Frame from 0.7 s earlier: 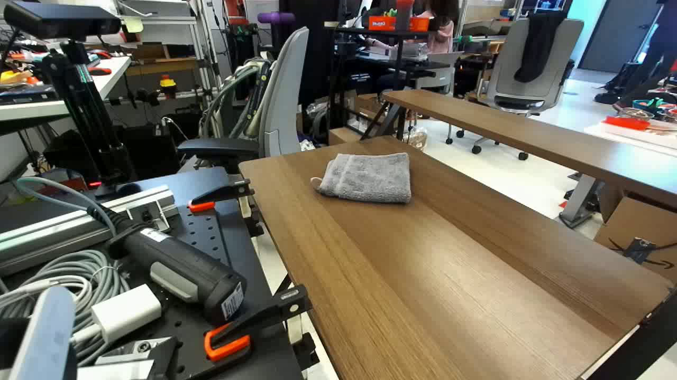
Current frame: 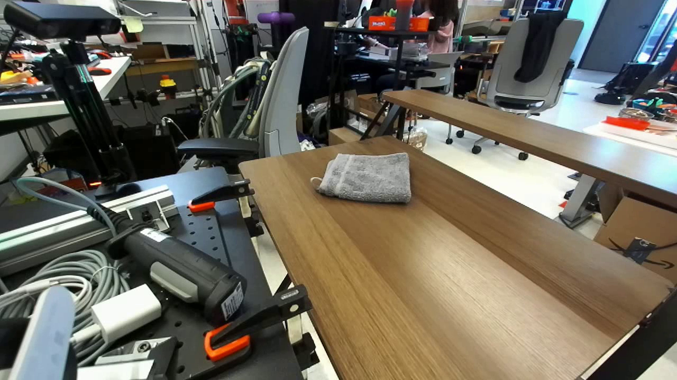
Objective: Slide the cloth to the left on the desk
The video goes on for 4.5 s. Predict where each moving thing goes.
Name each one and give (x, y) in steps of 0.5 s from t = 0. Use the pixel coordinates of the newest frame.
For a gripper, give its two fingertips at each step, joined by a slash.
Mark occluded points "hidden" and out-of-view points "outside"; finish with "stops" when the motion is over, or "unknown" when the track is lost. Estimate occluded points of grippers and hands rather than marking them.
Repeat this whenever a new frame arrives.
folded gray cloth: (367, 177) (367, 177) (367, 177) (367, 177) (367, 177) (367, 177) (377, 184) (423, 232) (465, 274) (505, 312)
black robot gripper: outside outside outside (334, 95)/(355, 99) (342, 138)/(360, 149) (348, 163)/(364, 181) (355, 172)/(373, 193) (393, 209)/(415, 243) (428, 240)/(455, 287) (460, 268)/(494, 328)

